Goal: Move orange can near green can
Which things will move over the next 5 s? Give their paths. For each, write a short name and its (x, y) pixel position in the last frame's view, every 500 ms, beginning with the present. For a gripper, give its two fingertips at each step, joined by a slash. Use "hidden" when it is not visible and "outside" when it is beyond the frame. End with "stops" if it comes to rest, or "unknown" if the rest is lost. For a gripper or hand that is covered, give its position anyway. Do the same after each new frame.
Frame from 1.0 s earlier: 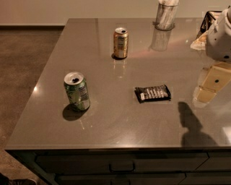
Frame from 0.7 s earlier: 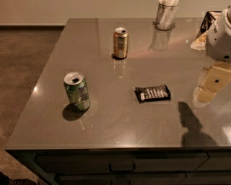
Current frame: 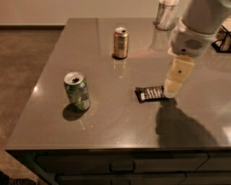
orange can: (121, 43) (121, 43) (121, 43) (121, 43) (121, 43) (121, 43) (121, 43) (121, 44) (120, 46) (115, 54) (107, 63)
robot gripper: (169, 95)/(170, 51) (144, 86)/(152, 46) (131, 75)/(145, 40) (122, 66)/(139, 35) (118, 57)/(135, 31) (114, 51)/(131, 27) (112, 45)/(123, 30) (114, 44)/(121, 35) (114, 47)/(119, 38) (111, 55)/(115, 45) (103, 66)/(108, 54)

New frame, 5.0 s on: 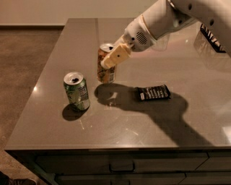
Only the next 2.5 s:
orange can: (107, 63) (95, 74) (90, 81) (89, 85) stops
green can: (77, 91) (74, 93) (71, 94) (70, 95) stops
robot gripper: (103, 66)/(108, 54) (93, 77)/(97, 64) (88, 85)/(92, 70) (87, 90)/(91, 73) (87, 93)/(90, 73) (91, 99)/(91, 64)

